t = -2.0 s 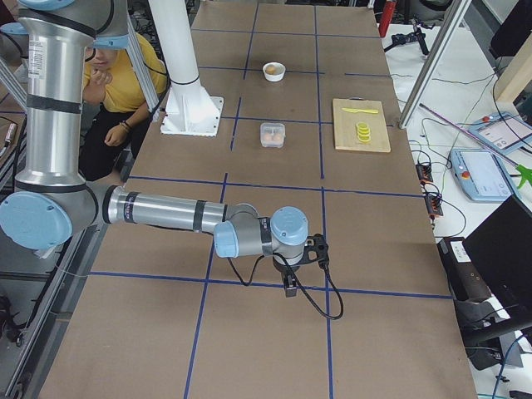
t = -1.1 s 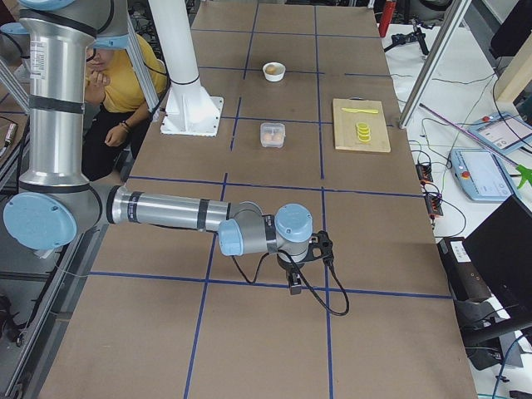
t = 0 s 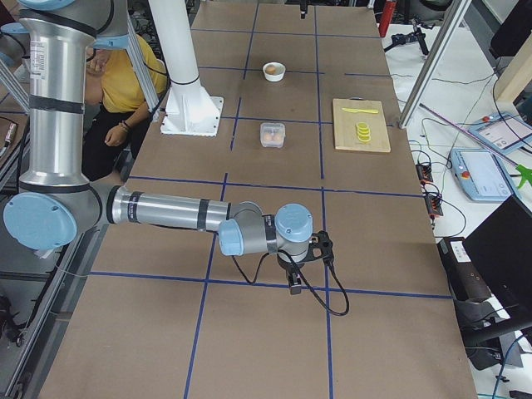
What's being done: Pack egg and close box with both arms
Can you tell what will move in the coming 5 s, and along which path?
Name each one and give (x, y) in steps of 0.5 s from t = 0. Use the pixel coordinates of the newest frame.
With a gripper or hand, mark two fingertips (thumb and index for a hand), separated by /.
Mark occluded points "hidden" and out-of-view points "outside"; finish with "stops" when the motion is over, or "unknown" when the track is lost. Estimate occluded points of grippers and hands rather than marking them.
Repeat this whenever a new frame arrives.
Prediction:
hand on the left: (93, 57)/(102, 51) (93, 57)/(103, 51) (93, 58)/(103, 52) (92, 62)/(102, 55) (92, 62)/(104, 61) stops
robot's left gripper: (308, 12)/(305, 16) (301, 27)/(301, 32) (296, 40)/(297, 47) (290, 50)/(290, 57) (292, 53)/(292, 61) (290, 56)/(290, 65) (287, 59)/(285, 67) (284, 60)/(283, 68) (280, 58)/(280, 68) (277, 59)/(278, 70) (274, 61)/(276, 72)
robot's right gripper: (288, 259)/(293, 288) (287, 261)/(292, 289) (286, 263)/(291, 291) (286, 266)/(290, 294) (285, 268)/(289, 296) (284, 269)/(288, 298) (283, 271)/(287, 299) (282, 272)/(285, 301) stops

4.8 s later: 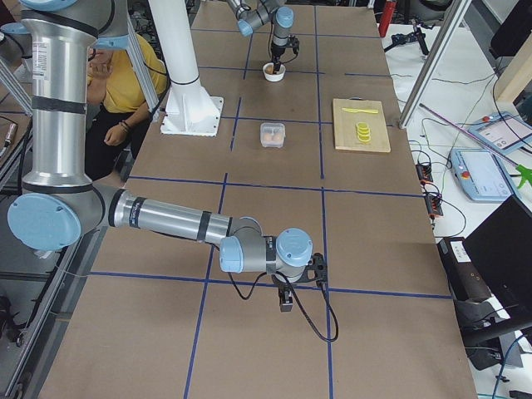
brown egg: (272, 70) (272, 70) (272, 70) (272, 70) (272, 70) (272, 68) (277, 72) (281, 75) (283, 81) (279, 93) (276, 104)
robot's left gripper: (275, 60)/(276, 71) (274, 61)/(275, 72) (273, 62)/(274, 73) (273, 63)/(274, 73) (271, 63)/(272, 70) (272, 61)/(272, 68) (278, 60)/(279, 67) (284, 64)/(284, 70) (287, 78)/(286, 82) (284, 92)/(282, 95) (279, 104)/(277, 107)

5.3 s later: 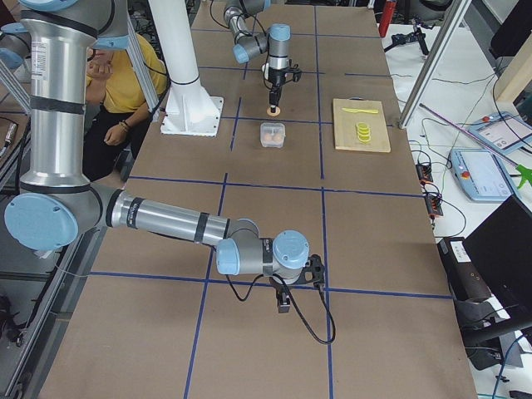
brown egg: (274, 111) (273, 115) (272, 119) (271, 122) (270, 126) (269, 130) stops
hand on the left: (91, 62)/(104, 57) (91, 62)/(104, 57) (91, 62)/(104, 58) (91, 62)/(103, 59) (91, 63)/(102, 61) (91, 64)/(100, 63) (93, 67)/(105, 65) (96, 69)/(109, 66) (99, 70)/(110, 68) (102, 71)/(111, 70) outside
robot's left gripper: (277, 109)/(274, 112) (275, 114)/(272, 117) (275, 116)/(272, 120) (275, 118)/(273, 121) (276, 119)/(273, 122) (278, 118)/(275, 122) (279, 115)/(274, 121) (285, 105)/(280, 111) (298, 84)/(291, 90) (306, 66)/(300, 72) (309, 54)/(304, 60)
robot's right gripper: (278, 276)/(281, 305) (278, 276)/(281, 305) (278, 276)/(280, 305) (278, 276)/(280, 305) (278, 276)/(280, 305) (278, 276)/(280, 305) (279, 275)/(282, 304) (293, 262)/(299, 290) (301, 251)/(312, 276) (301, 234)/(313, 257) (295, 196)/(302, 217)

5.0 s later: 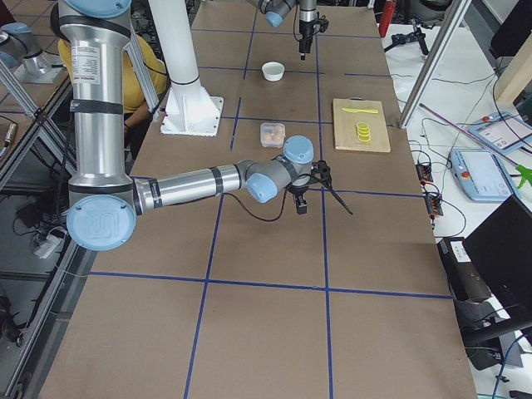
hand on the left: outside outside (85, 70)/(98, 69) (75, 62)/(83, 56) (78, 78)/(82, 71) (98, 124)/(104, 121) (113, 157)/(119, 157) outside outside outside outside
hand on the right: outside outside (107, 136)/(106, 143) (107, 136)/(106, 143) (107, 136)/(106, 143) outside outside outside outside (119, 78)/(114, 79) (119, 79)/(114, 79)
robot's left gripper: (310, 53)/(304, 59) (314, 37)/(310, 43) (314, 35)/(310, 40) (314, 35)/(310, 40) (314, 35)/(310, 40) (314, 34)/(310, 40) (318, 24)/(314, 31) (317, 10)/(313, 17) (304, 7)/(299, 14) stops
robot's right gripper: (294, 193)/(301, 214) (284, 159)/(286, 179) (279, 144)/(280, 162) (275, 125)/(274, 143) (278, 117)/(277, 134) (287, 131)/(286, 148) (295, 156)/(297, 174) (308, 184)/(312, 204) (318, 212)/(321, 235) (319, 221)/(323, 245) (317, 223)/(321, 246)

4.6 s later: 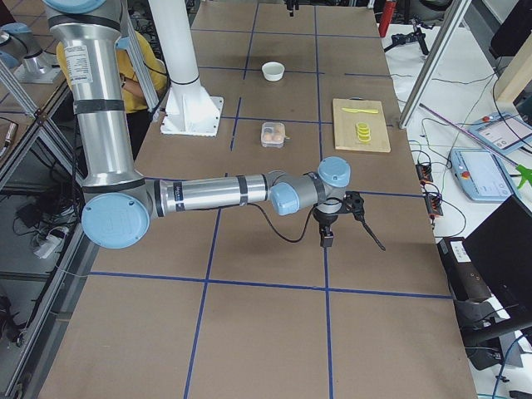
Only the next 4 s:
hand on the right: (119, 78)/(114, 79) (119, 79)/(114, 79) (119, 79)/(114, 78) (120, 80)/(115, 78) outside outside outside outside (110, 59)/(103, 57)
robot's right gripper: (318, 222)/(323, 245) (317, 223)/(321, 246) (318, 222)/(322, 245) (317, 223)/(321, 247) (317, 225)/(321, 249) (318, 224)/(321, 248) (313, 226)/(316, 250) (300, 227)/(300, 251) (291, 229)/(291, 254)

